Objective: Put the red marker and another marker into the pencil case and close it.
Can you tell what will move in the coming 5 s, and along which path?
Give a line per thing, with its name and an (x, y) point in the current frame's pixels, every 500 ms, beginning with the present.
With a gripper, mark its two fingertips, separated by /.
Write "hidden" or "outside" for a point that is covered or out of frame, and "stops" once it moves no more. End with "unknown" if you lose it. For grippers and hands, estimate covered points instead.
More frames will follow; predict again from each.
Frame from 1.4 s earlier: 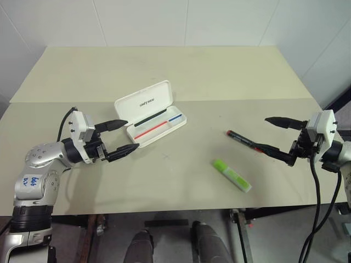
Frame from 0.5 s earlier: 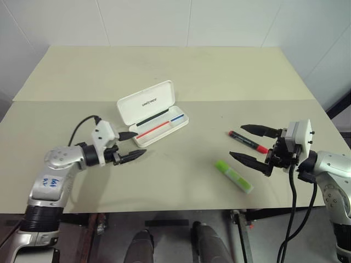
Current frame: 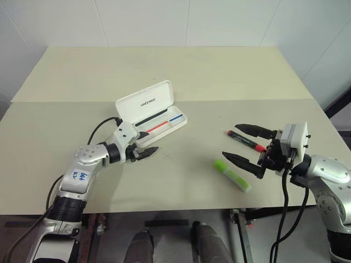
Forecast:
white pencil case: (152, 114) (159, 119) (165, 124) (172, 133) (173, 144) stops
red and black marker: (248, 142) (248, 142) (248, 142) (248, 142) (248, 142) (248, 142) (248, 142) (248, 142) (248, 142) (246, 139) (238, 138)
left gripper: (149, 134)/(159, 147) (152, 141)/(159, 151) (155, 148)/(159, 154) (157, 158)/(158, 162) (156, 168)/(157, 172) (163, 164)/(163, 180) (163, 154)/(162, 177) (150, 137)/(153, 165) (141, 126)/(145, 155) (143, 122)/(146, 152) (143, 122)/(147, 152)
right gripper: (235, 126)/(222, 152) (236, 125)/(224, 151) (238, 123)/(226, 151) (242, 125)/(230, 152) (243, 127)/(231, 154) (242, 125)/(229, 153) (238, 126)/(225, 153) (243, 126)/(231, 147) (257, 132)/(245, 148) (256, 137)/(248, 147) (248, 140)/(243, 145)

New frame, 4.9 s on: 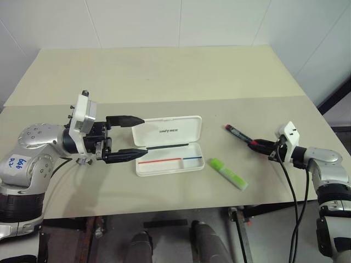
red and black marker: (243, 137) (217, 140) (191, 144) (169, 148) (169, 153) (170, 155) (171, 154) stops
green highlighter: (233, 176) (233, 176) (233, 176) (233, 176) (233, 176) (233, 176) (233, 176) (233, 176) (233, 171) (234, 158) (235, 146)
left gripper: (145, 121)/(148, 151) (138, 127)/(142, 156) (132, 132)/(136, 161) (127, 137)/(132, 166) (128, 136)/(133, 165) (130, 134)/(135, 164) (136, 135)/(141, 164) (143, 136)/(146, 165) (145, 137)/(148, 165) (143, 136)/(146, 165) (141, 135)/(145, 164)
right gripper: (253, 140)/(248, 145) (227, 141)/(224, 146) (201, 141)/(200, 148) (179, 144)/(180, 151) (174, 140)/(177, 154) (174, 135)/(175, 153) (206, 149)/(199, 165) (238, 163)/(223, 178) (251, 168)/(235, 181) (252, 161)/(240, 170) (253, 153)/(245, 160)

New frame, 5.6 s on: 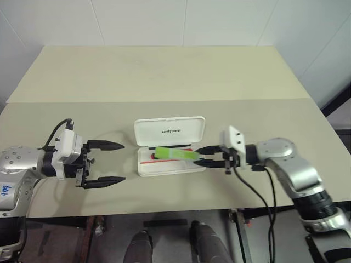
green highlighter: (177, 155) (161, 167) stops
small grey patterned eraser: (87, 160) (87, 160) (87, 160) (87, 160) (87, 160) (87, 160) (87, 160) (87, 160) (87, 160) hidden (94, 148)
left gripper: (125, 147)/(126, 178) (120, 147)/(121, 178) (121, 146)/(122, 177) (122, 144)/(125, 175) (123, 142)/(127, 172) (112, 140)/(117, 165) (102, 151)/(85, 164) (96, 157)/(65, 161) (108, 151)/(76, 155) (106, 149)/(80, 155) (100, 147)/(87, 149)
right gripper: (195, 151)/(194, 162) (177, 162)/(177, 173) (177, 160)/(177, 172) (174, 152)/(177, 169) (181, 144)/(181, 163) (210, 135)/(207, 162) (209, 136)/(205, 161) (208, 136)/(205, 162) (209, 137)/(205, 163) (212, 137)/(208, 163) (213, 138)/(209, 164)

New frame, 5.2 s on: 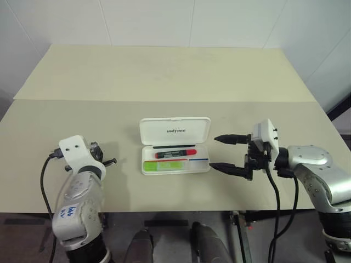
small grey patterned eraser: (94, 148) (120, 144) (167, 155) (188, 160) (201, 161) (204, 160) (201, 165) stops
left gripper: (97, 146)/(90, 147) (123, 140)/(121, 145) (171, 150)/(174, 159) (191, 155)/(192, 164) (201, 157)/(205, 165) (207, 154)/(209, 163) (202, 148)/(203, 161) (174, 129)/(175, 138) (146, 109)/(147, 114) (132, 103)/(133, 106) (140, 123)/(141, 127)
right gripper: (214, 139)/(209, 164) (232, 137)/(225, 163) (242, 141)/(232, 167) (249, 145)/(236, 170) (251, 144)/(236, 170) (251, 143)/(235, 168) (249, 142)/(233, 168) (246, 138)/(232, 164) (243, 135)/(231, 161) stops

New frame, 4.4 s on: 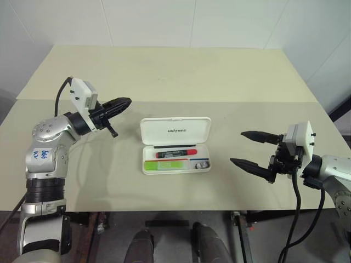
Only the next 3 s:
white pencil case: (173, 146) (175, 150) (176, 154) (177, 158) stops
left gripper: (130, 99)/(132, 102) (138, 119)/(139, 122) (146, 140)/(147, 143) (155, 155)/(155, 157) (165, 157)/(165, 160) (147, 143)/(149, 151) (129, 130)/(134, 142)
right gripper: (241, 133)/(230, 159) (241, 133)/(229, 159) (240, 134)/(229, 159) (240, 133)/(228, 158) (235, 133)/(223, 158) (236, 130)/(224, 154) (237, 127)/(225, 150)

